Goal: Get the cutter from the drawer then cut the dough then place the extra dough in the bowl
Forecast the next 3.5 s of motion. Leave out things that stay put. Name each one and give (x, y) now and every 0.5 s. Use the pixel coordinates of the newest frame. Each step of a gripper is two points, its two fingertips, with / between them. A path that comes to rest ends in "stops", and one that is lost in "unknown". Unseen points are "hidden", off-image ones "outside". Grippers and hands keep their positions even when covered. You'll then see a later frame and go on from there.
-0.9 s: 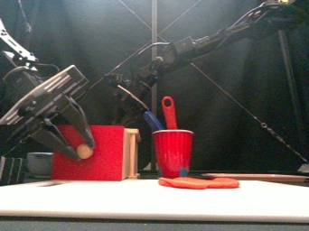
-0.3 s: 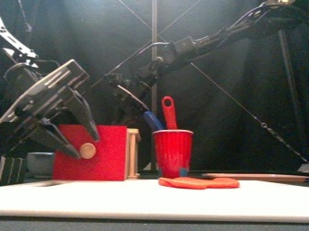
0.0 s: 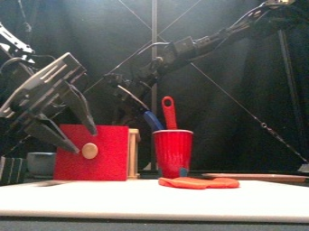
round metal cutter with handle: hidden hidden hidden hidden hidden hidden (99, 99) (107, 77)
left gripper: (95, 135)/(78, 152) (87, 69)/(81, 91) (53, 64)/(59, 84) (53, 69)/(59, 88) (54, 73)/(59, 92) (55, 77)/(58, 95) (55, 77)/(59, 95) (61, 78)/(64, 95)
right gripper: (113, 128)/(118, 131) (114, 118)/(116, 121) (103, 87)/(109, 92) (104, 105)/(109, 109) (104, 123)/(109, 126) (99, 127)/(103, 130) (106, 82)/(109, 87) (117, 52)/(119, 60)

